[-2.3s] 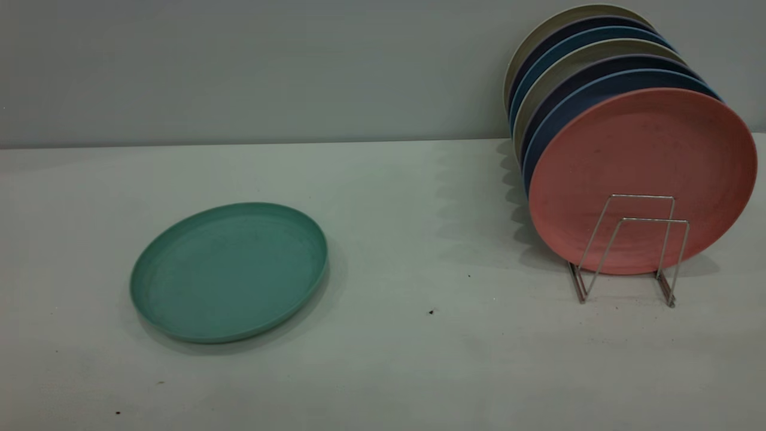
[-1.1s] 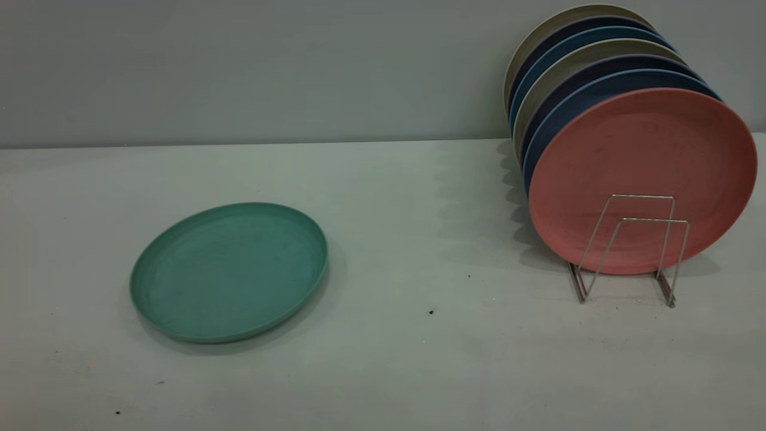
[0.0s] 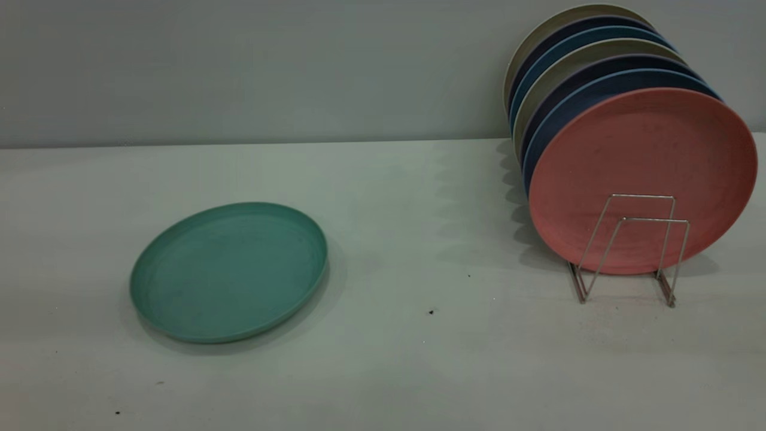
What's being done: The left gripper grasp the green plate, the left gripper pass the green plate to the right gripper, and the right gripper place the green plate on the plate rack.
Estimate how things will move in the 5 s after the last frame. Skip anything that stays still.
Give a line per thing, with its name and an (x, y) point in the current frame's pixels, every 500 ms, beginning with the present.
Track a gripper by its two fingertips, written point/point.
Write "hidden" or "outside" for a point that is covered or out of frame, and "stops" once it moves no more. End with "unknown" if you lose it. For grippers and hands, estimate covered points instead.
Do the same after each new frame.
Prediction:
green plate: (229, 272) (229, 272) (229, 272) (229, 272) (236, 243) (245, 206) (304, 217) (384, 221) (457, 221) (464, 219) (522, 261)
robot's left gripper: outside (66, 198)/(101, 172) (86, 306)/(116, 277) (128, 318)/(152, 289) (152, 307)/(153, 305) (146, 224)/(147, 223) (203, 223)/(204, 223) (289, 221)/(290, 220) (350, 210)/(351, 210) (331, 186)/(353, 159) (155, 258)/(189, 240)
robot's right gripper: outside outside outside outside outside outside (599, 174)/(628, 190) (533, 194)/(551, 214) (534, 202)/(547, 216) (543, 213)/(546, 216) (595, 233)/(597, 231)

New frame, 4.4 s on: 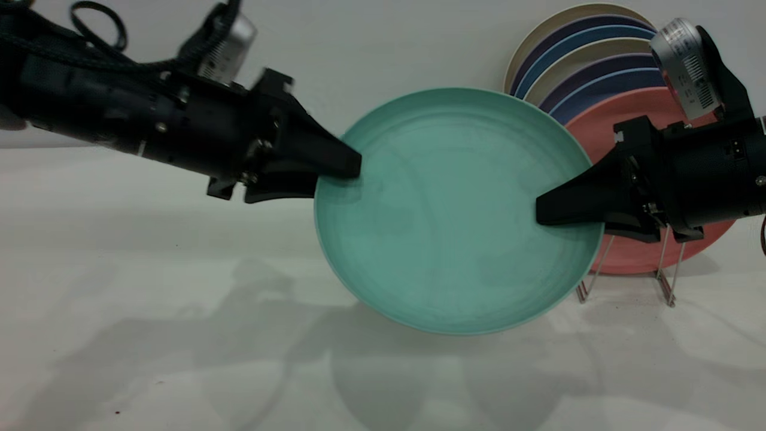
green plate: (458, 211) (510, 271) (611, 187) (684, 120) (686, 102) (678, 123) (659, 172) (651, 201) stops
robot's left gripper: (340, 186)/(357, 167) (181, 247)/(214, 223) (76, 275)/(114, 270) (77, 273)/(115, 268) (78, 271)/(116, 266) (80, 267)/(118, 263) (80, 267)/(118, 263) (72, 252)/(111, 250) outside/(2, 174) outside outside
robot's right gripper: (544, 213)/(546, 216) (579, 232)/(581, 231) (696, 110)/(696, 105) (743, 32)/(743, 26) (736, 20)/(736, 14) (716, 52)/(716, 47) (701, 83)/(701, 71) (677, 108)/(682, 78) outside outside outside

